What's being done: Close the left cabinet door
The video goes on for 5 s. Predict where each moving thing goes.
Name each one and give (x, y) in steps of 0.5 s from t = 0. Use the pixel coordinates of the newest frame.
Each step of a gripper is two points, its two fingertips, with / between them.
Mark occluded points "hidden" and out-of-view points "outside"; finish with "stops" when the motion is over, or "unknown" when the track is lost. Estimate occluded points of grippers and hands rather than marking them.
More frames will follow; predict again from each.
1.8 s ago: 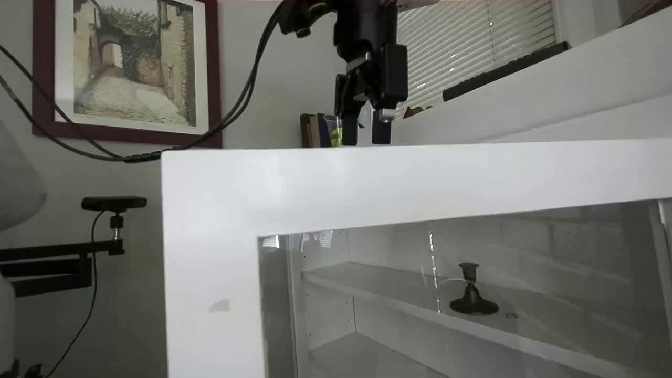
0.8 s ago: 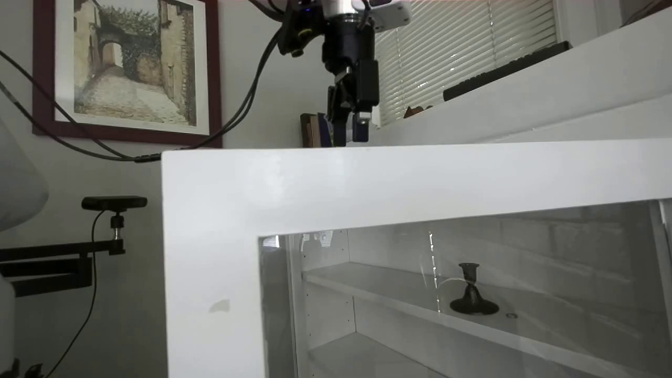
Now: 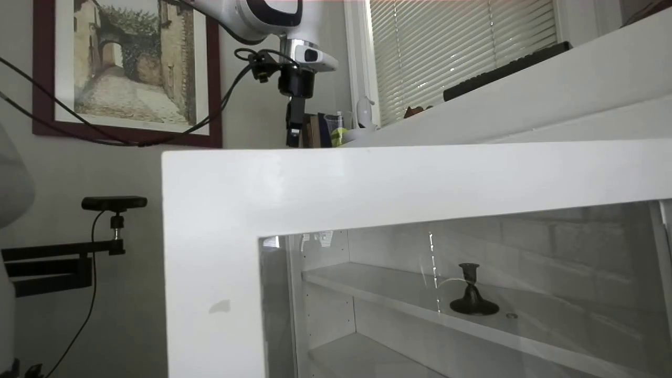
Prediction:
gripper: (294, 147)/(292, 146) (263, 152)/(265, 150) (260, 151)/(263, 148) (245, 161)/(249, 156) (231, 174)/(237, 169) (234, 186)/(241, 182) (235, 187)/(242, 184) (231, 189)/(240, 188) (222, 188)/(235, 191) (218, 188)/(233, 195) (216, 188)/(232, 198)

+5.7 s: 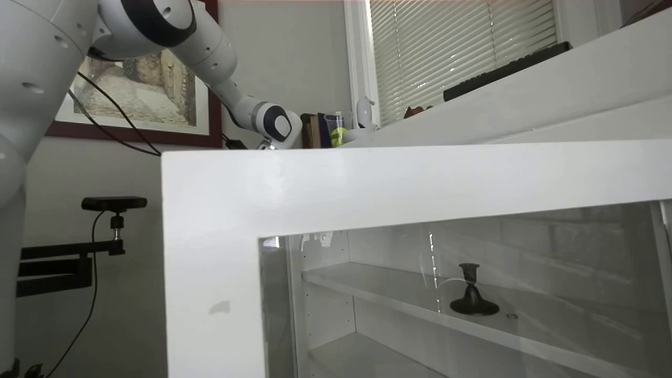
white glass-paned cabinet door: (260, 296) (260, 296) (264, 296) (267, 296) (274, 296) (280, 297) (289, 297) (306, 298) (319, 298) stops
gripper: (226, 203)/(241, 212) (225, 202)/(242, 212) (222, 199)/(240, 211) (232, 201)/(246, 215) (253, 205)/(263, 220) (266, 201)/(273, 217) (273, 194)/(277, 213) (296, 188)/(294, 210) (319, 185)/(313, 209) (321, 185)/(309, 209) (316, 190)/(301, 214)

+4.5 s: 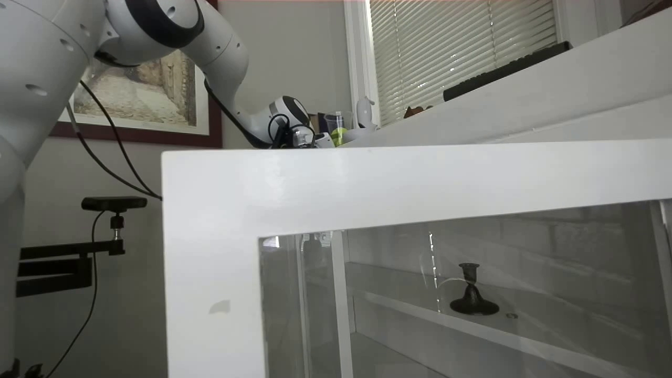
white glass-paned cabinet door: (320, 298) (316, 298) (312, 298) (311, 298) (311, 298) (318, 298) (331, 298) stops
gripper: (321, 185)/(309, 209) (315, 190)/(301, 215) (309, 185)/(300, 212) (303, 185)/(295, 212) (303, 185)/(296, 212) (312, 179)/(310, 207) (324, 178)/(325, 205) (337, 181)/(336, 207) (326, 194)/(320, 215) (292, 199)/(285, 216) (272, 180)/(268, 195)

